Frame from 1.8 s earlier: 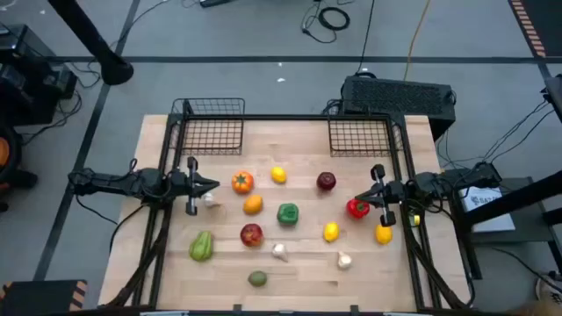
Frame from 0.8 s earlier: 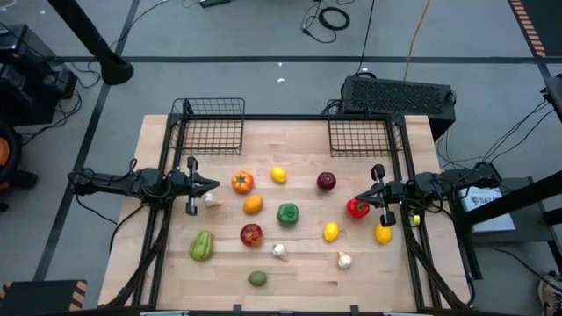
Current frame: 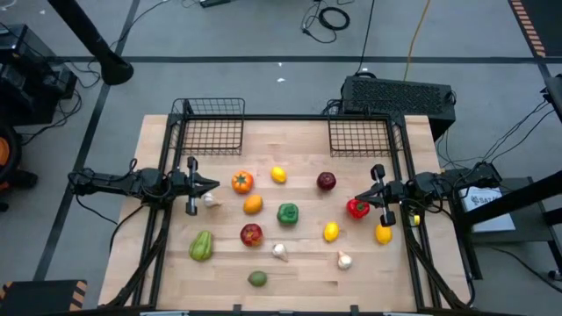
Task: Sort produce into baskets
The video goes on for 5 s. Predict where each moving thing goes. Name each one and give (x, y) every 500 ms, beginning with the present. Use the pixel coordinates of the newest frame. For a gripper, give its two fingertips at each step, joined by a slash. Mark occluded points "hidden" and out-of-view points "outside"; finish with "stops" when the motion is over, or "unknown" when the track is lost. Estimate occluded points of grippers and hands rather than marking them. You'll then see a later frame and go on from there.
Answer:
robot's right gripper: (355, 198)/(355, 198) (355, 198)/(355, 198) (355, 198)/(355, 198) (355, 198)/(355, 198) (355, 198)/(355, 198) (355, 198)/(355, 198) (355, 198)/(355, 198) (355, 198)/(355, 198) (358, 194)/(358, 194) (364, 169)/(364, 169) (340, 188)/(340, 188)

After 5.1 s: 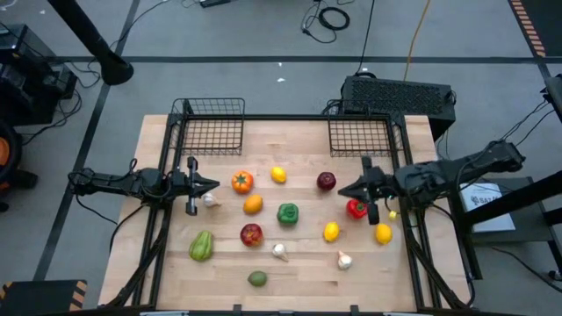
robot's left gripper: (220, 184)/(220, 186) (216, 175)/(216, 177) (219, 158)/(219, 160) (257, 187)/(257, 189) (265, 194)/(265, 196) (264, 187)/(264, 189) stops
robot's right gripper: (337, 194)/(337, 194) (335, 197)/(335, 197) (335, 200)/(335, 200) (336, 200)/(336, 200) (337, 200)/(337, 200) (344, 196)/(344, 195) (349, 210)/(351, 203) (360, 214)/(362, 206) stops

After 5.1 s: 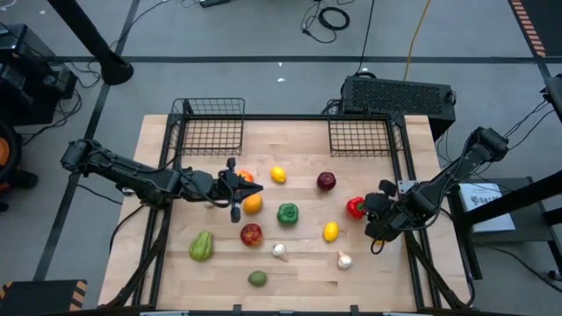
red bell pepper: (357, 207) (357, 207) (357, 206) (356, 203) (348, 201) (341, 194) (338, 174) (358, 126) (376, 105) (385, 94) (374, 96)
robot's left gripper: (263, 187)/(264, 189) (264, 184)/(264, 186) (264, 184)/(264, 186) (263, 184)/(264, 186) (262, 188)/(263, 190) (262, 192)/(262, 194) (262, 193)/(262, 195) (263, 187)/(263, 189) (265, 169)/(266, 171) (262, 151)/(263, 152) (262, 146)/(263, 148)
robot's right gripper: (362, 212)/(364, 205) (360, 209)/(363, 203) (359, 205)/(361, 201) (358, 204)/(358, 204) (353, 205)/(353, 205) (348, 194)/(348, 193) (346, 187)/(346, 187) (376, 128)/(377, 128) (381, 114)/(381, 114) (384, 101)/(384, 101) (371, 101)/(371, 101)

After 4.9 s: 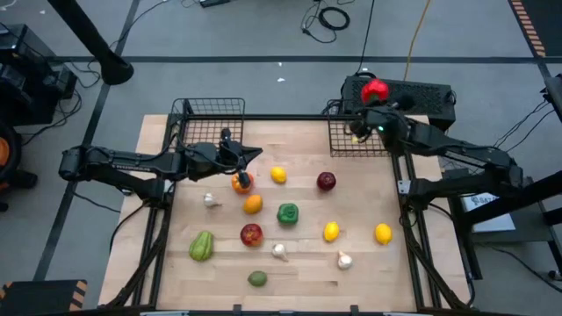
red bell pepper: (375, 93) (372, 108) hidden hidden hidden (365, 128) stops
robot's left gripper: (262, 148)/(263, 150) (262, 148)/(262, 150) (261, 148)/(262, 150) (263, 147)/(264, 149) (263, 147)/(264, 149) (263, 147)/(264, 149) (263, 148)/(264, 149) (263, 145)/(264, 147) (265, 156)/(265, 157) (262, 164)/(263, 167) (248, 182)/(250, 188)
robot's right gripper: (372, 99)/(372, 98) (378, 111)/(378, 111) (378, 119)/(378, 119) (379, 122)/(379, 122) (385, 123)/(385, 124) (381, 119)/(388, 120) (355, 128)/(364, 125) (327, 189)/(331, 180) (315, 206)/(317, 196) stops

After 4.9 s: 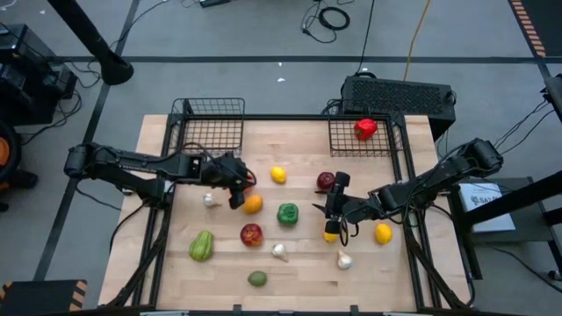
orange tomato: (242, 182) (242, 182) (242, 182) (242, 182) (242, 180) (242, 180) (235, 176) (238, 180) (242, 182) (242, 167) (242, 152)
robot's left gripper: (251, 179)/(253, 186) (235, 197)/(237, 203) (228, 187)/(231, 196) (243, 179)/(246, 188) (245, 177)/(249, 185) (245, 177)/(249, 184) (243, 179)/(244, 182) (242, 181)/(242, 181) (242, 181)/(242, 181) (244, 178)/(244, 178) (243, 146)/(243, 146)

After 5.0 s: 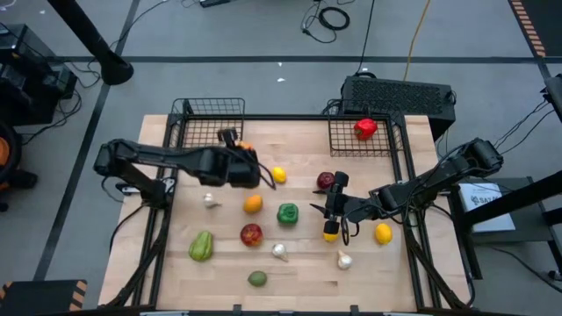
orange tomato: (242, 152) (236, 137) (230, 121) (230, 120) (233, 126) stops
robot's left gripper: (243, 146)/(243, 146) (232, 111)/(232, 111) (225, 109)/(225, 109) (228, 114)/(228, 114) (232, 117)/(232, 118) (233, 117)/(233, 118) (227, 110)/(230, 117) (230, 121)/(235, 128) (252, 165)/(254, 174) (224, 168)/(228, 175) (214, 159)/(218, 166)

